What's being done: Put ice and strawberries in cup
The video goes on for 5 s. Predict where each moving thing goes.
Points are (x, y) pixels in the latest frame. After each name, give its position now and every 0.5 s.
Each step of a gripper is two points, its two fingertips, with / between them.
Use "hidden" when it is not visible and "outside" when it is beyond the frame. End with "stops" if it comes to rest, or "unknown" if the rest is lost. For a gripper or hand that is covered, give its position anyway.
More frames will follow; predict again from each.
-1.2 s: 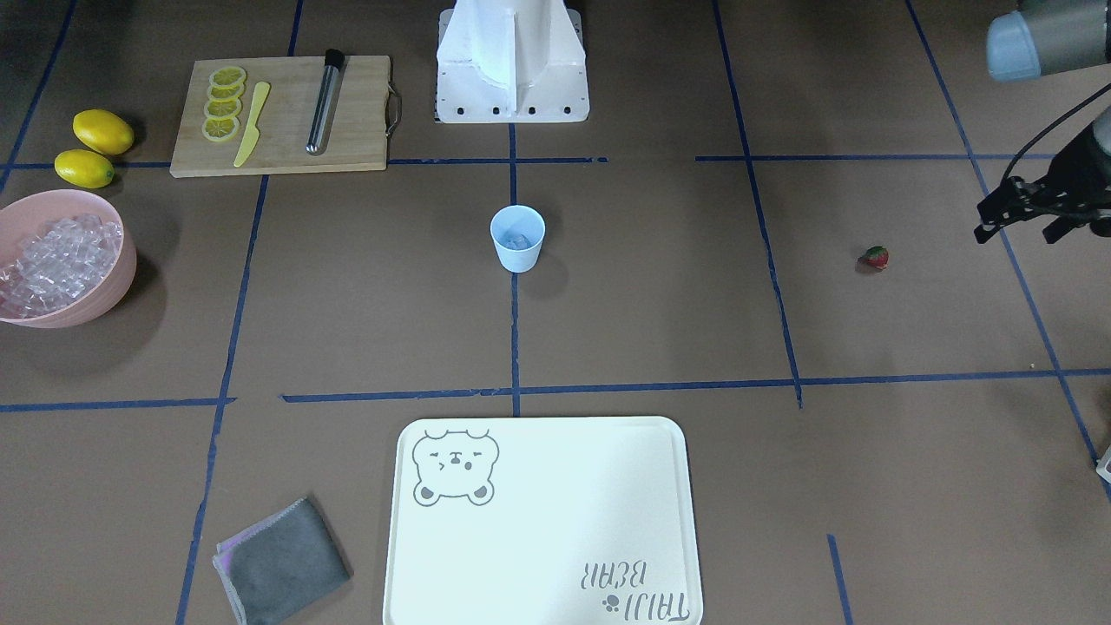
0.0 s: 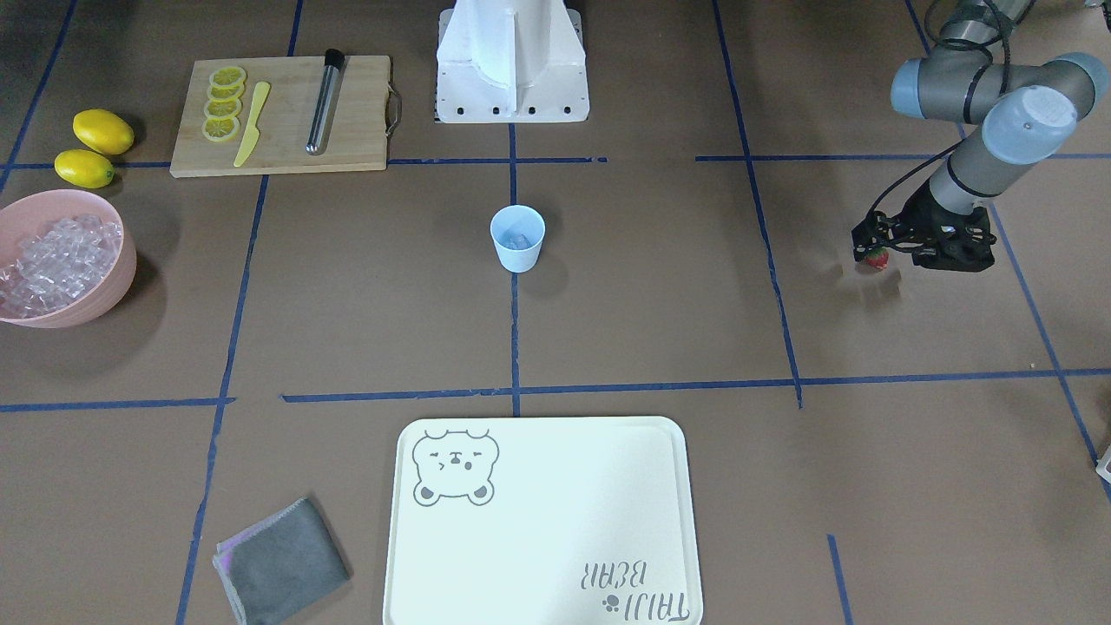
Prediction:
red strawberry: (875, 259) (875, 259) (875, 259) (868, 240) (814, 216) (739, 191) (656, 185) (562, 204) (535, 220) (527, 236) (521, 246)
robot's left gripper: (908, 259)/(855, 255) (898, 256)/(848, 253) (880, 256)/(858, 255) (868, 244)/(850, 242) (852, 185)/(831, 185) (773, 164)/(750, 162) (642, 188)/(620, 188) (559, 207)/(537, 207) (531, 209)/(509, 210) (540, 211)/(497, 212) (580, 216)/(518, 218)

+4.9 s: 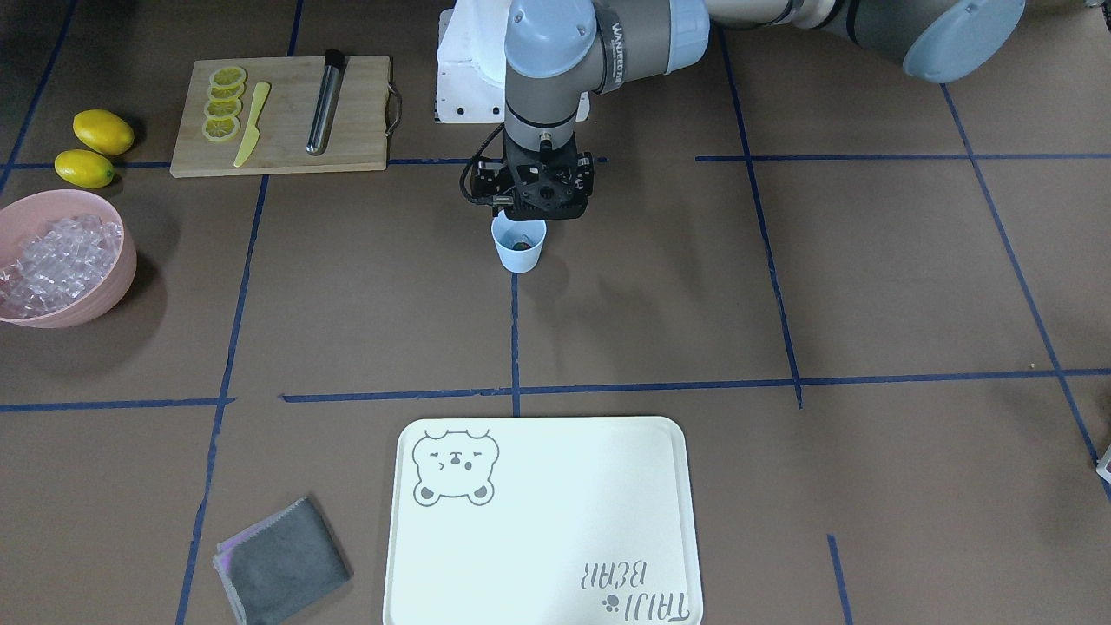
robot's left gripper: (561, 210)/(499, 212) (678, 247)/(614, 243) (884, 284)/(813, 270) outside/(1035, 245) outside outside outside outside stops

